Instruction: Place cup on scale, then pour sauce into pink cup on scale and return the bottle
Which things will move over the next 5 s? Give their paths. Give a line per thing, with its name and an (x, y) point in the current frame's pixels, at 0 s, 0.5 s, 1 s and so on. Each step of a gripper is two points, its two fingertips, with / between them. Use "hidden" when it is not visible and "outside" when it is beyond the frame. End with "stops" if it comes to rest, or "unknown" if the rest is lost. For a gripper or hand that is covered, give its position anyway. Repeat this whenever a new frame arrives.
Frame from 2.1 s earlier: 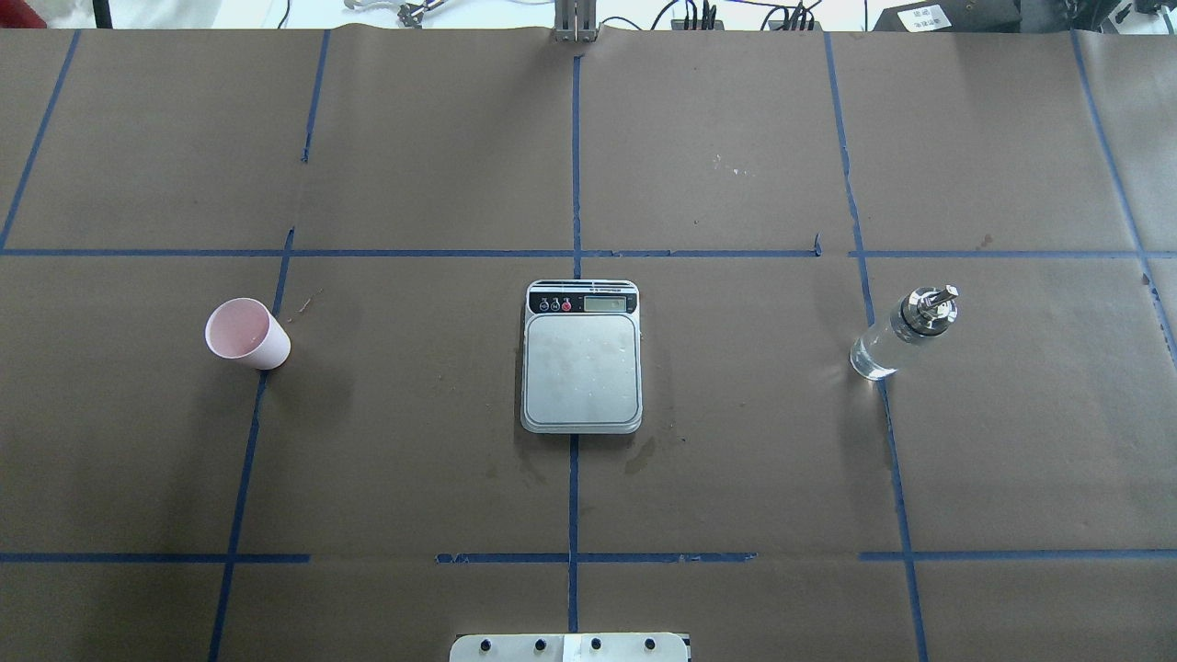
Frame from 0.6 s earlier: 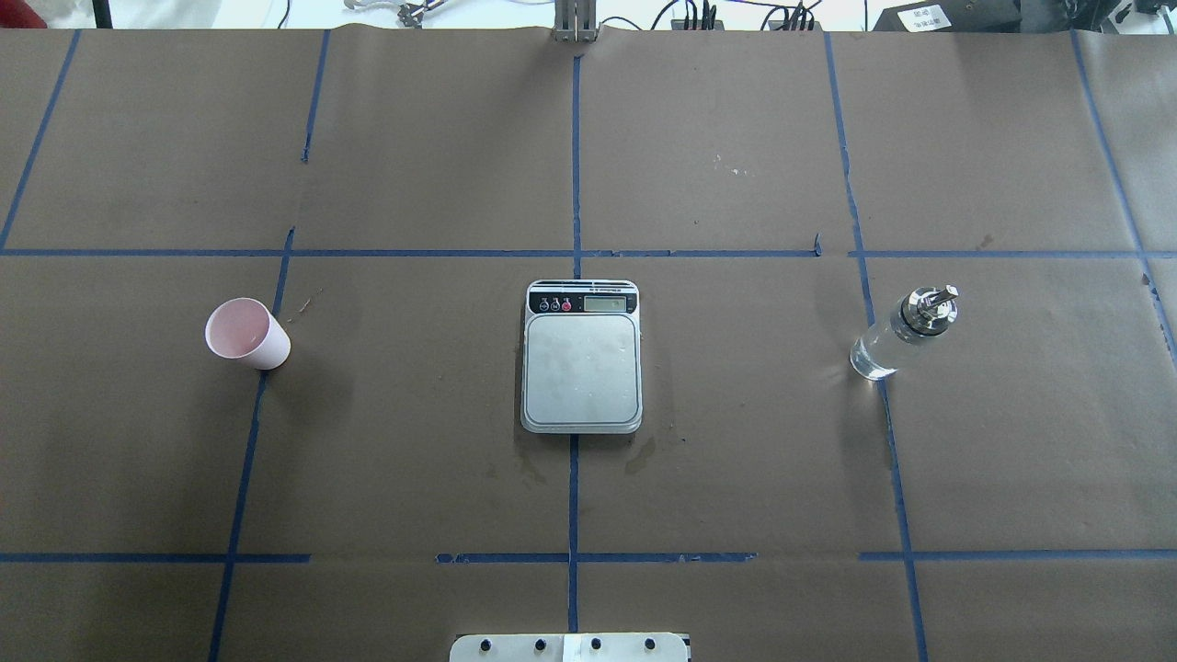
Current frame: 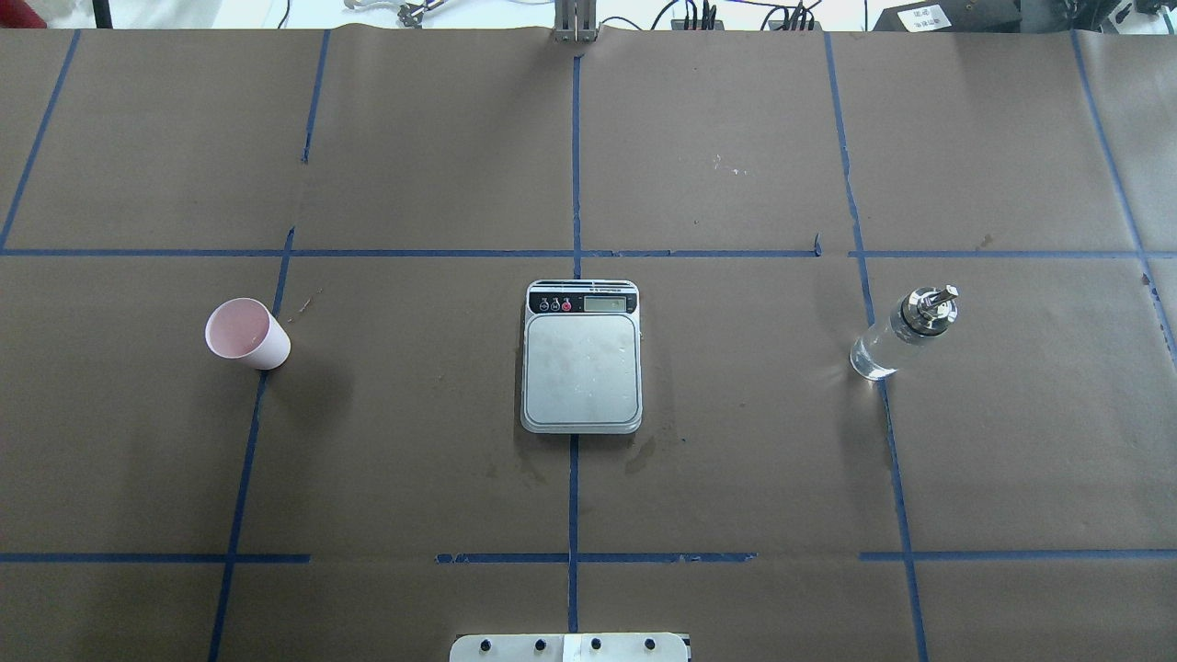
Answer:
pink cup: (248, 335) (248, 335) (248, 335) (248, 335) (248, 335) (248, 335) (297, 307) (348, 279) (450, 287) (557, 312) (581, 327)
robot's left gripper: outside outside/(44, 266) (124, 304)/(194, 300) (164, 308)/(233, 306) (171, 319)/(237, 317) (193, 334)/(235, 334) (220, 336)/(222, 336) (290, 292)/(292, 292) (427, 303)/(430, 302) (534, 325)/(536, 324) (549, 341)/(552, 340)

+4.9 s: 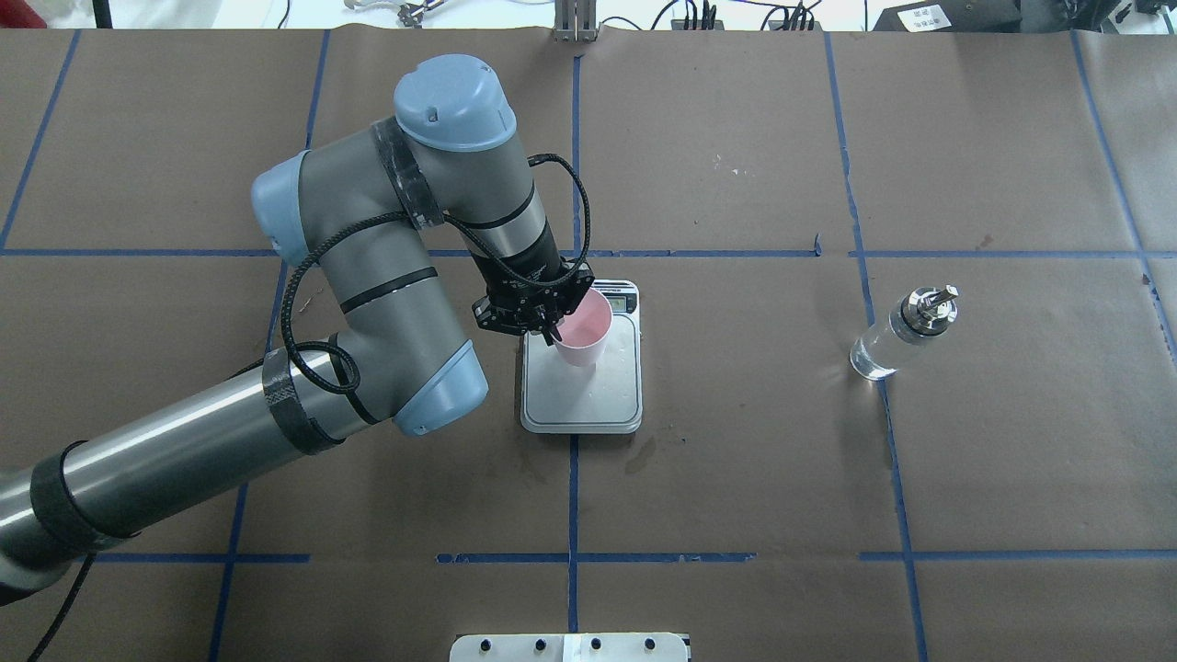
pink cup: (581, 326) (583, 332) (584, 339) (587, 344) stops
robot's left gripper: (549, 339)/(552, 338) (552, 347)/(554, 346) (552, 354)/(554, 353) (556, 356)/(558, 355) (551, 360)/(565, 354) (534, 350)/(585, 330) (490, 324)/(544, 301) (484, 319)/(538, 296) (484, 319)/(538, 295) (462, 303)/(521, 279) (387, 269)/(446, 251)
robot's right gripper: outside outside outside outside outside outside outside (1134, 312)/outside (997, 373)/(1056, 358) (901, 410)/(968, 400) (848, 387)/(916, 383)

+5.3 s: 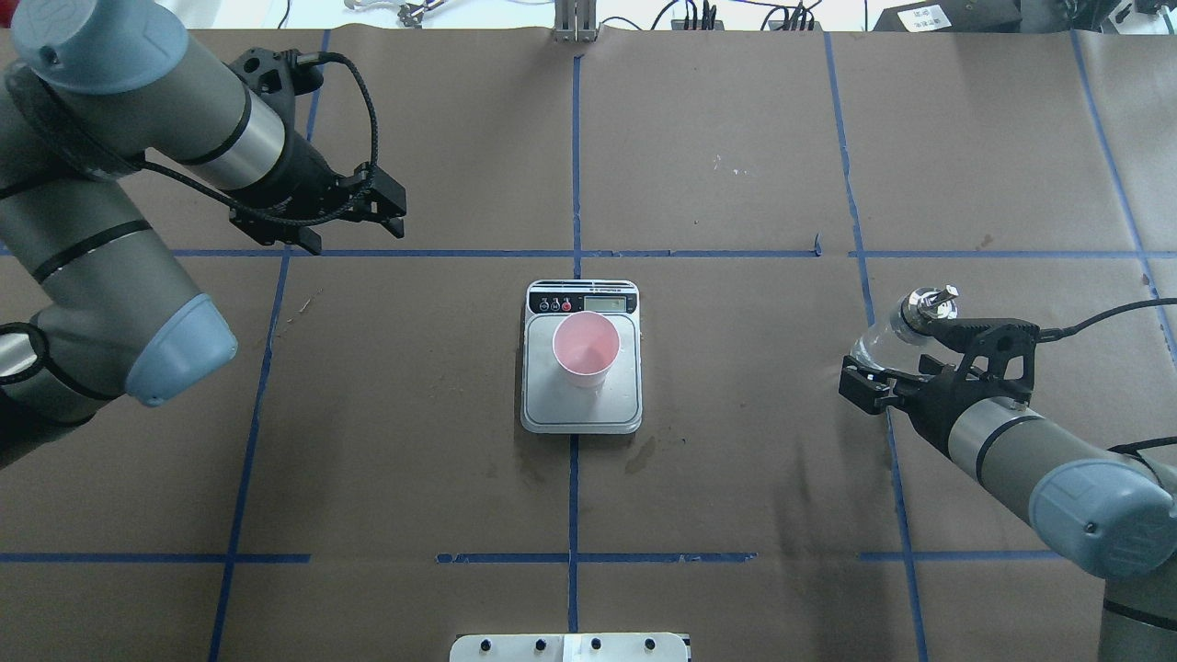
clear glass bottle with metal spout: (901, 335) (901, 335) (901, 335) (901, 335) (901, 335) (901, 335) (901, 335) (901, 335) (901, 335) (891, 327) (879, 319)
robot's left gripper: (324, 247)/(396, 233) (246, 225)/(321, 222) (216, 221)/(292, 223) (209, 219)/(285, 222) stops
robot's right gripper: (847, 365)/(917, 363) (858, 355)/(930, 352) (866, 352)/(939, 349) (869, 349)/(939, 348) (861, 350)/(931, 348) (859, 353)/(928, 351) (854, 353)/(922, 350) (856, 342)/(925, 341) (856, 334)/(925, 332) (856, 326)/(922, 325) (852, 318)/(900, 317)

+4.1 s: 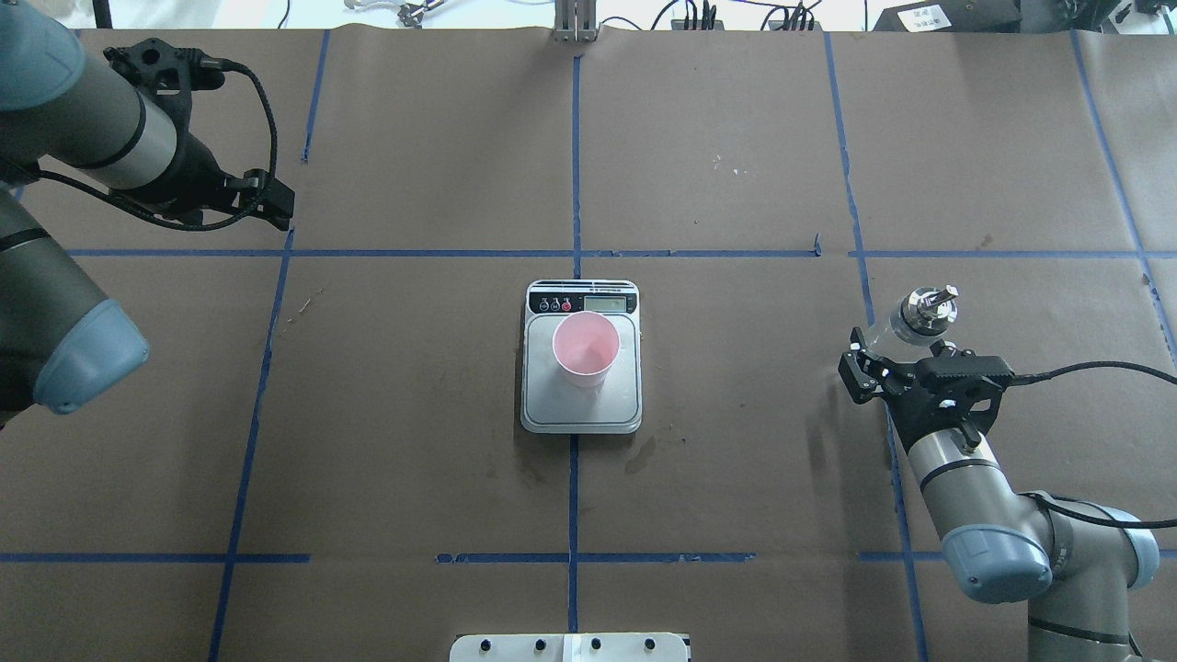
clear glass bottle with metal spout: (901, 335) (889, 326) (878, 318) (860, 308) (792, 294) (763, 291) (751, 288) (740, 285) (730, 283) stops
robot's right gripper: (857, 333)/(926, 331) (854, 326)/(920, 325) (849, 316)/(897, 314) (819, 297)/(869, 289) (757, 286)/(809, 275) (732, 291)/(783, 274) (712, 279)/(757, 254) (720, 275)/(753, 242) (730, 283)/(752, 248) (731, 278)/(745, 243) (738, 269)/(742, 235)

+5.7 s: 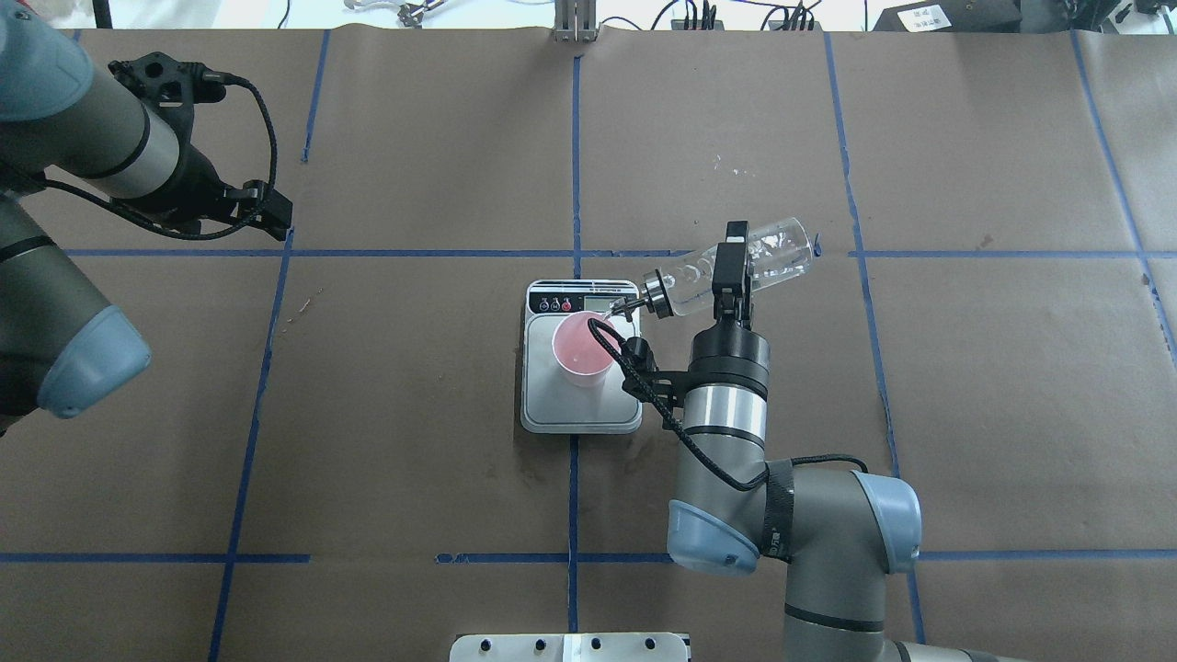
clear glass bottle with metal spout: (728, 269) (728, 264) (724, 280) (719, 300) (738, 314) (803, 316) (861, 315) (886, 318) (886, 325) stops
robot's left gripper: (200, 231)/(279, 233) (200, 231)/(279, 234) (201, 231)/(280, 233) (203, 229)/(282, 232) (205, 228)/(285, 230) (205, 227)/(285, 229) (202, 224)/(282, 227) (85, 191)/(166, 203) outside/(71, 184) stops
robot's right gripper: (743, 257)/(737, 224) (742, 254)/(735, 221) (733, 267)/(743, 235) (703, 299)/(740, 274) (704, 305)/(754, 292) (772, 302)/(823, 301) (836, 298)/(887, 301) (844, 305)/(894, 308) (845, 314)/(893, 317) (844, 317)/(894, 320) (834, 321)/(904, 325)

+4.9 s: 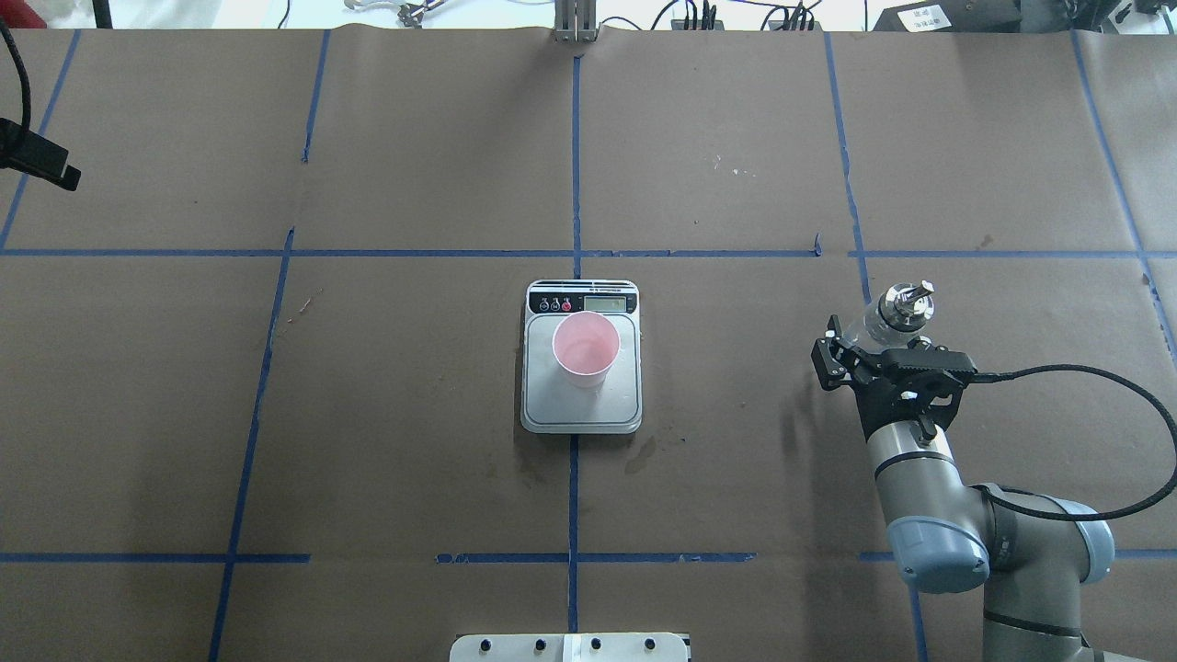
robot's left gripper: outside/(71, 181) outside/(72, 179) outside/(72, 179) outside/(71, 181) outside/(68, 185) outside/(17, 174) outside outside outside outside outside
robot's right gripper: (837, 320)/(901, 324) (841, 336)/(910, 339) (845, 368)/(914, 368) (913, 393)/(982, 391) (987, 403)/(1055, 399) (1011, 355)/(1080, 352) (1052, 313)/(1118, 310) (1149, 279)/outside outside outside outside

